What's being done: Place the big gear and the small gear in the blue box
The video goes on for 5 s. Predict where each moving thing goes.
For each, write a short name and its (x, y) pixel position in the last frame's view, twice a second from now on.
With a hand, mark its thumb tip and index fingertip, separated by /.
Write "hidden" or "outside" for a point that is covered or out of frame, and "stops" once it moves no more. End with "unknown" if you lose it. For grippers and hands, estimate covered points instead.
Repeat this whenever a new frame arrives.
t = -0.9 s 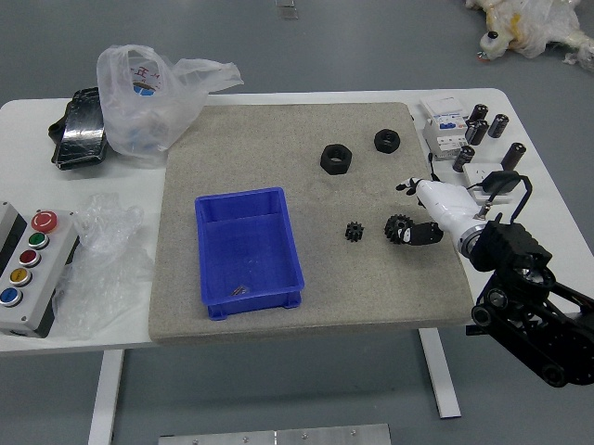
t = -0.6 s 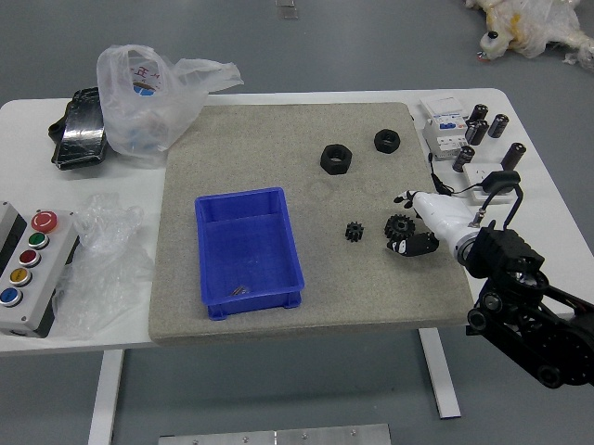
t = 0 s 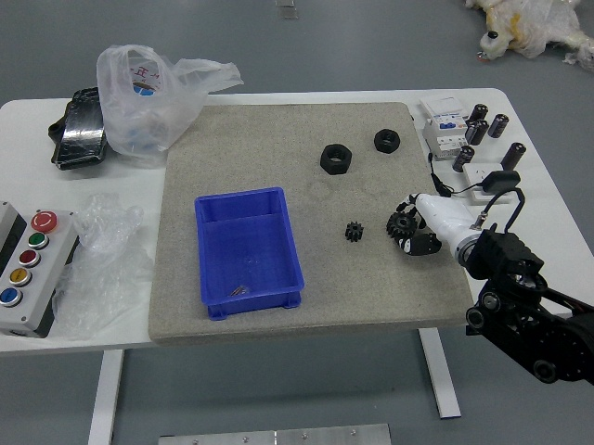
big black gear: (402, 225) (306, 188) (239, 216) (239, 222) (209, 236) (208, 231) stops
small black gear: (354, 232) (354, 232) hidden hidden (354, 232) (354, 232) (354, 232) (355, 233) (343, 208) (248, 206) (243, 217)
white and black robot hand: (399, 240)/(398, 210) (305, 205)/(300, 170) (245, 234)/(228, 196) (255, 231)/(230, 192) (281, 202)/(267, 150) (337, 227)/(333, 180) (345, 242)/(339, 200) (357, 241)/(349, 222) (346, 217)/(338, 196) (253, 217)/(239, 193) (253, 222)/(235, 194)

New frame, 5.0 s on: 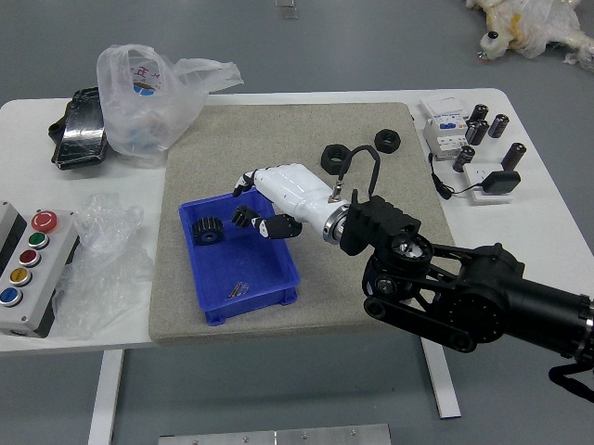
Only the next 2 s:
small black gear: (243, 217) (213, 264) (212, 275) stops
white and black robot hand: (253, 222)/(235, 194) (265, 198)/(250, 164) (350, 143)/(346, 114) (439, 156)/(425, 120) (471, 161)/(456, 122)

